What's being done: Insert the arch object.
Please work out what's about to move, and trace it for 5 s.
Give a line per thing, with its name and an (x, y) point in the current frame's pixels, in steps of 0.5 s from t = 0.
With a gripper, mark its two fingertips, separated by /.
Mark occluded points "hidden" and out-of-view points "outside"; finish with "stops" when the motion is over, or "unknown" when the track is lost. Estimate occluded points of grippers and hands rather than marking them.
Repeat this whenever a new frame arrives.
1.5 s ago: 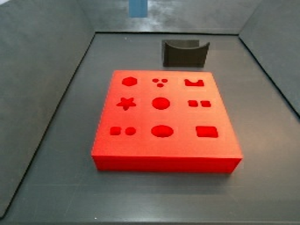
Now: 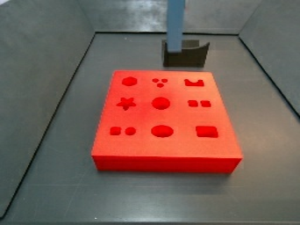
blue arch peg: (175, 20) (184, 34) (190, 41) (195, 43) (200, 44) (203, 44) (206, 47) (202, 53) (199, 57) (198, 59) (198, 61)
gripper: (189, 9)/(166, 11) (199, 29)/(177, 28) (209, 37)/(189, 33) (212, 42)/(196, 37) (209, 43)/(198, 36) (205, 44)/(201, 35) (208, 46)/(206, 38) (205, 54)/(201, 45) (202, 59)/(199, 50) (204, 60)/(201, 51) (200, 63)/(198, 54)

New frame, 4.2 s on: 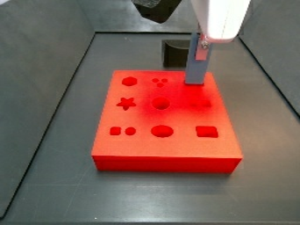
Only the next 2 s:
blue arch peg: (198, 58) (198, 60) (199, 62) (194, 70) (191, 78)
gripper: (201, 60)/(198, 51) (205, 61)/(202, 53) (200, 63)/(198, 54) (200, 71)/(198, 62) (192, 84)/(190, 75)

